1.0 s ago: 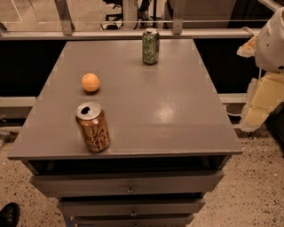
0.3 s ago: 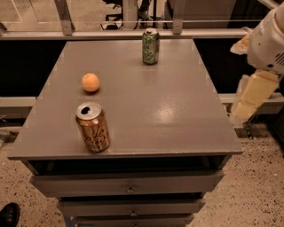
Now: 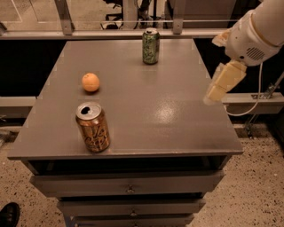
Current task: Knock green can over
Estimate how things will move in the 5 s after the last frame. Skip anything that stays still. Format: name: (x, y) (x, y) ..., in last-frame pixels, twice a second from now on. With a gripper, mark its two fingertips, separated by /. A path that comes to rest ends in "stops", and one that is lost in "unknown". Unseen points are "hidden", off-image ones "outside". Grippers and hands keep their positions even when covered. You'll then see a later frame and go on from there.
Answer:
green can: (151, 47) (151, 47) (151, 47) (151, 47) (151, 47) (151, 47) (151, 47) (151, 47) (151, 47) (153, 47) (160, 43)
robot gripper: (208, 102)/(213, 42) (183, 81)/(196, 29) (170, 70)/(189, 23) (160, 65)/(185, 23) (147, 63)/(179, 28) (137, 60)/(174, 31) (130, 55)/(167, 30) (131, 53)/(167, 31) (137, 50)/(161, 34) (143, 49)/(157, 38) (152, 46)/(162, 38)

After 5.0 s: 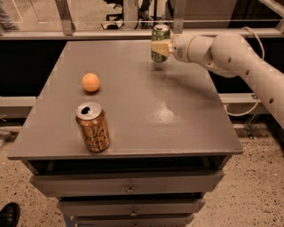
green can: (160, 43) (171, 34) (175, 40) (176, 54) (177, 69) (176, 76) (174, 83) (173, 87) stops
robot gripper: (152, 46)/(162, 38) (162, 37)/(172, 27) (168, 45)/(175, 32) (171, 61)/(174, 46) (174, 78)/(173, 60) (174, 85)/(169, 67) (174, 92)/(166, 74) (175, 98)/(163, 78) (177, 101)/(159, 74) (184, 102)/(154, 63) (188, 98)/(165, 53)

